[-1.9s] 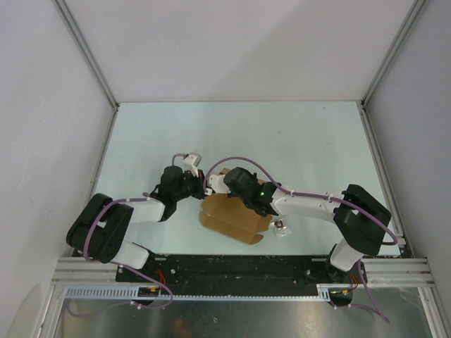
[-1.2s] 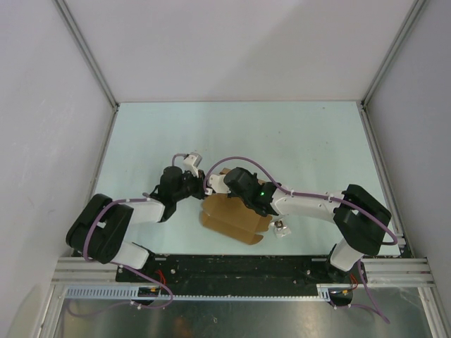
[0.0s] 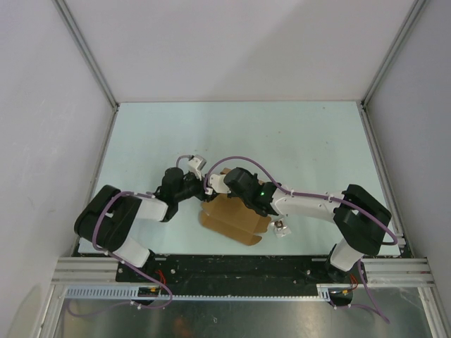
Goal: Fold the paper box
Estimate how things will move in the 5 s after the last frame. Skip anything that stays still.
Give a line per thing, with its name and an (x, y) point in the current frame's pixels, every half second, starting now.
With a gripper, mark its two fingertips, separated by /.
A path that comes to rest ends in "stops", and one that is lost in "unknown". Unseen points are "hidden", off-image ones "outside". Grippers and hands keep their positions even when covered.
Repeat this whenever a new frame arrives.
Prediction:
robot's right gripper: (246, 177)/(246, 177) (247, 178)/(247, 178) (247, 180)/(247, 179) (246, 182)/(246, 180) (245, 185)/(245, 182) (244, 186)/(245, 183) (244, 187)/(244, 184) (243, 187)/(243, 184) (242, 188)/(242, 185) (239, 191)/(240, 188) (237, 192)/(238, 189)

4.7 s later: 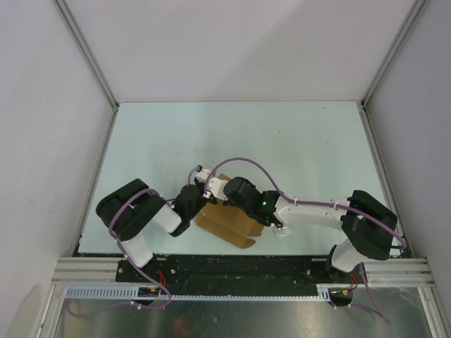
robot's left gripper: (222, 182)/(222, 182) (221, 182)/(221, 182) (221, 182)/(221, 182) (221, 182)/(224, 184) (220, 182)/(224, 184) (219, 184)/(223, 186) (216, 183)/(223, 187) (212, 184)/(222, 189) (205, 189)/(217, 195) (205, 191)/(214, 195) (205, 190)/(211, 192)
robot's right gripper: (238, 191)/(239, 188) (237, 193)/(238, 189) (230, 203)/(234, 192) (226, 192)/(229, 187) (228, 177)/(228, 177) (226, 182)/(226, 182) (226, 182)/(226, 182) (226, 177)/(230, 172) (229, 176)/(234, 172) (224, 182)/(228, 178) (222, 180)/(226, 177)

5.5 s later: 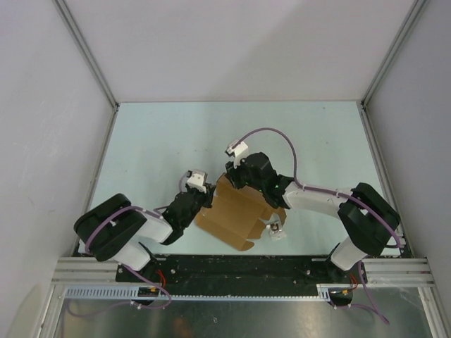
brown cardboard box: (238, 213) (238, 213) (238, 213) (239, 212) (239, 212) (240, 212) (237, 211) (235, 211) (230, 210) (226, 209) (224, 210)
robot's left gripper: (212, 184)/(215, 185) (213, 186)/(215, 186) (215, 188)/(215, 188) (207, 181)/(209, 181) (219, 203)/(219, 203) (223, 213)/(223, 213) (223, 211)/(223, 211) (222, 211)/(222, 211) stops
robot's right gripper: (226, 174)/(230, 171) (225, 178)/(229, 175) (224, 179)/(227, 175) (234, 164)/(240, 160) (269, 170)/(282, 169) (280, 196)/(296, 195) (281, 209)/(290, 208) (279, 203)/(280, 203) (268, 189)/(269, 189) (253, 177)/(254, 177) (249, 172)/(255, 168)

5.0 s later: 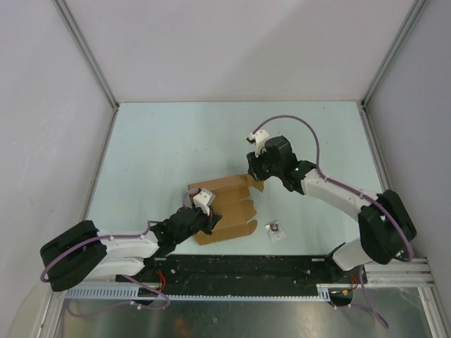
robot's right gripper: (249, 171)/(255, 167) (247, 184)/(251, 183) (249, 192)/(257, 191) (251, 192)/(253, 192) (255, 192)/(255, 192) (251, 191)/(251, 191) (246, 191)/(246, 191) (239, 192)/(239, 192) (236, 195)/(236, 195) (242, 194)/(242, 194) (252, 183)/(252, 183)

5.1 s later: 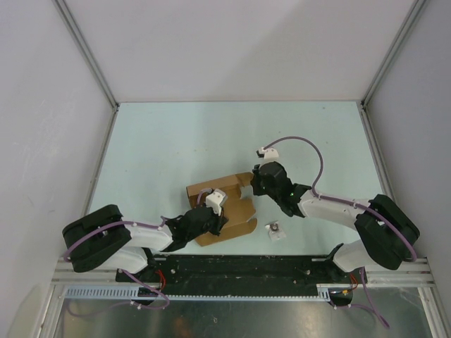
robot's left gripper: (228, 219)/(228, 219) (228, 218)/(228, 218) (229, 218)/(229, 218) (229, 218)/(229, 218) (231, 220)/(231, 220) (238, 209)/(238, 209) (241, 210)/(241, 210) (245, 211)/(245, 211) (246, 211)/(246, 211) (247, 211)/(247, 211) (250, 212)/(250, 212)
robot's right gripper: (252, 181)/(252, 181) (245, 182)/(245, 182) (238, 185)/(238, 185) (238, 186)/(238, 186) (252, 175)/(254, 175) (259, 176)/(269, 174) (256, 175)/(264, 173) (255, 175)/(260, 172) (253, 175)/(256, 173) (254, 177)/(256, 176) (254, 179)/(255, 178)

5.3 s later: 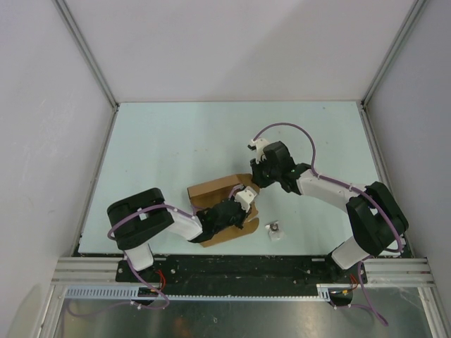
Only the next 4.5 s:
robot's left gripper: (252, 211)/(252, 211) (251, 210)/(251, 210) (251, 210)/(251, 210) (250, 202)/(250, 202) (228, 190)/(228, 190) (209, 186)/(209, 186) (212, 190)/(212, 190) stops
robot's right gripper: (252, 180)/(253, 180) (249, 188)/(249, 188) (250, 189)/(250, 189) (247, 192)/(247, 192) (246, 193)/(246, 193) (246, 193)/(246, 193) (242, 196)/(244, 195) (236, 200)/(240, 197) (227, 201)/(236, 195) (224, 204)/(233, 196)

